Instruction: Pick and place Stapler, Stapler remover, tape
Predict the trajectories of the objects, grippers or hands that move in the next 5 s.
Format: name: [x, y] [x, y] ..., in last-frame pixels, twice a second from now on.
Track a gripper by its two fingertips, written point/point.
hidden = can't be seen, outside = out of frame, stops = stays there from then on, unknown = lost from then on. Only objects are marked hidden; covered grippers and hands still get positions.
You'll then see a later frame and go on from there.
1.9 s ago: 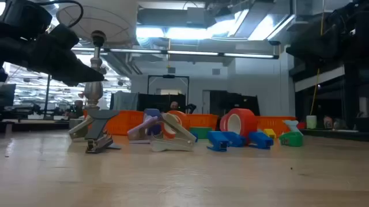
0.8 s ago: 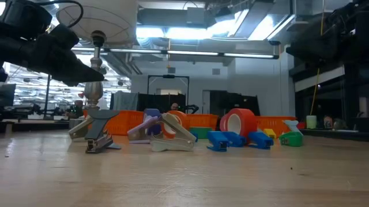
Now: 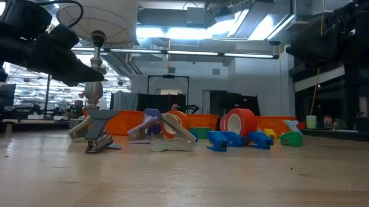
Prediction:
small red tape roll: [232, 125] [232, 125] [232, 125] [232, 125] [232, 125] [232, 125] [232, 125] [232, 125] [233, 122] [246, 100] [256, 95]
robot's right gripper: [291, 47]/[286, 51] [293, 51]/[288, 54] [299, 35]/[292, 40] [291, 35]/[286, 41] [270, 47]/[266, 51] [240, 84]/[241, 83] [237, 113]/[239, 111] [237, 123]/[239, 122] [239, 122]/[239, 121] [246, 88]/[247, 89] [260, 93]/[263, 92]

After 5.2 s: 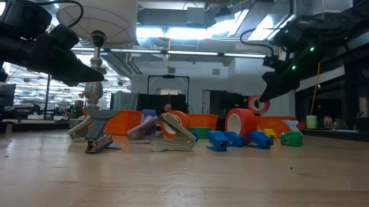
small red tape roll: [259, 104] [258, 122] hidden hidden hidden hidden hidden hidden hidden hidden hidden
robot's right gripper: [260, 103]/[263, 102] [259, 121]/[262, 120] [261, 121]/[266, 119] [255, 114]/[261, 112] [238, 100]/[245, 100] [232, 89]/[227, 91] [223, 75]/[217, 76] [206, 99]/[202, 98] [200, 130]/[198, 127] [203, 133]/[200, 131] [202, 134]/[201, 133]

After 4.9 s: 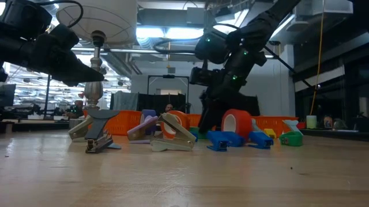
green tape roll: [200, 133] [199, 110] [198, 87] [193, 66] [188, 47] [182, 29] [179, 26] [183, 36] [182, 44] [178, 50] [172, 55]
robot's left gripper: [103, 80]/[102, 79] [103, 80]/[102, 79] [103, 80]/[102, 79] [103, 80]/[102, 79] [105, 76]/[104, 75] [110, 53]/[109, 51] [137, 38]/[134, 36] [169, 36]/[163, 37] [186, 36]/[177, 38] [181, 43]/[176, 43] [171, 47]/[169, 44]
robot's right gripper: [202, 135]/[200, 133] [201, 131]/[201, 130] [201, 78]/[199, 80] [197, 54]/[195, 56] [195, 36]/[192, 38] [191, 12]/[188, 15] [185, 16]/[183, 19] [190, 25]/[187, 28] [190, 33]/[187, 36] [188, 39]/[184, 43] [179, 56]/[175, 62]

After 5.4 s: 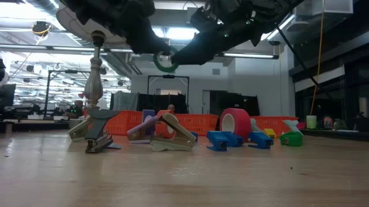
green tape roll: [167, 59] [176, 69] [192, 78] [231, 86] [246, 101] [258, 112] [258, 116] [258, 118] hidden hidden hidden
robot's left gripper: [170, 54]/[170, 52] [169, 57]/[169, 53] [163, 59]/[165, 56] [161, 59]/[164, 57] [160, 60]/[163, 59] [161, 60]/[163, 58] [161, 60]/[163, 58] [161, 60]/[163, 58] [161, 60]/[163, 59] [161, 60]/[163, 58] [164, 55]/[165, 52]
robot's right gripper: [172, 60]/[173, 64] [172, 60]/[172, 62] [201, 80]/[201, 82] [238, 83]/[239, 85] [251, 103]/[255, 104] [259, 111]/[263, 111] [259, 114]/[263, 113] [259, 119]/[263, 118] [260, 119]/[266, 118] [251, 107]/[257, 106] [237, 98]/[241, 99]

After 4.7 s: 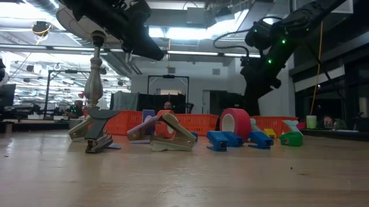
wide red tape roll: [235, 125] [235, 125] [235, 125] [235, 125] [235, 125] [235, 125] [231, 124] [219, 106] [199, 65] [195, 68] [191, 70]
robot's left gripper: [161, 59]/[164, 57] [164, 52]/[164, 49] [164, 55]/[164, 51] [165, 66]/[163, 63] [165, 68]/[163, 66] [165, 68]/[163, 65] [165, 68]/[163, 66] [173, 59]/[171, 56] [186, 63]/[185, 60] [195, 66]/[193, 62] [192, 70]/[192, 68]
robot's right gripper: [243, 102]/[249, 103] [237, 95]/[238, 97] [239, 83]/[237, 90] [261, 84]/[256, 97] [259, 100]/[255, 114] [242, 112]/[239, 125] [234, 116]/[232, 121] [222, 97]/[220, 101] [205, 60]/[202, 63] [201, 56]/[198, 59] [202, 61]/[198, 65]

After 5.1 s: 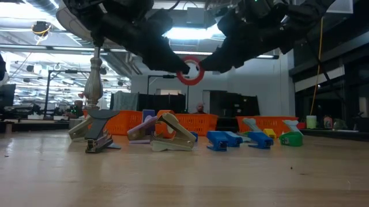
wide red tape roll: [190, 71] [187, 68] [190, 65] [201, 70] [225, 75] [247, 106] [250, 111] [251, 117] [251, 122] hidden hidden
robot's left gripper: [188, 74]/[189, 72] [186, 69]/[187, 67] [188, 65]/[189, 63] [186, 67]/[188, 65] [179, 57]/[181, 54] stops
robot's right gripper: [200, 65]/[197, 69] [195, 62]/[194, 65] [194, 61]/[194, 63] [203, 74]/[202, 76] [228, 73]/[229, 75] [247, 103]/[251, 103] [251, 111]/[255, 110] [251, 112]/[255, 111] [250, 112]/[258, 110] [249, 112]/[258, 110] [243, 107]/[251, 106]

